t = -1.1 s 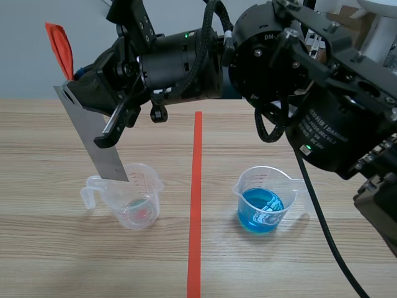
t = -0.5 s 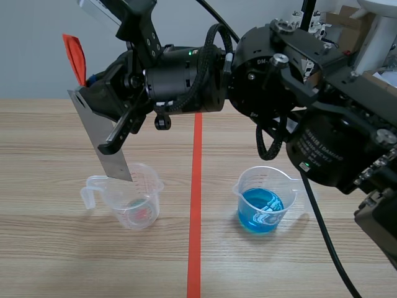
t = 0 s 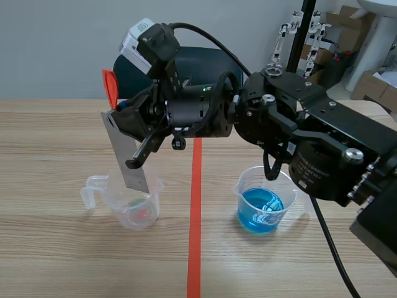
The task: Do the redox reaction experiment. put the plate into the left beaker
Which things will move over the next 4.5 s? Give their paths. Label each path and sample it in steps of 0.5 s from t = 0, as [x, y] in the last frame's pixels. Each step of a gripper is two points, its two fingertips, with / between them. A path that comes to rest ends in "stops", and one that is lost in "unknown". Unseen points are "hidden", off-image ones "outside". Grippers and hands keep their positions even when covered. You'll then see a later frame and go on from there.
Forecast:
metal plate with red tab: [123, 149] [126, 162] [127, 169] [125, 177] [122, 184] stops
robot's right gripper: [113, 115]/[114, 115] [118, 133]/[119, 132] [119, 142]/[119, 141] [104, 164]/[134, 124] [105, 167]/[134, 125] stops

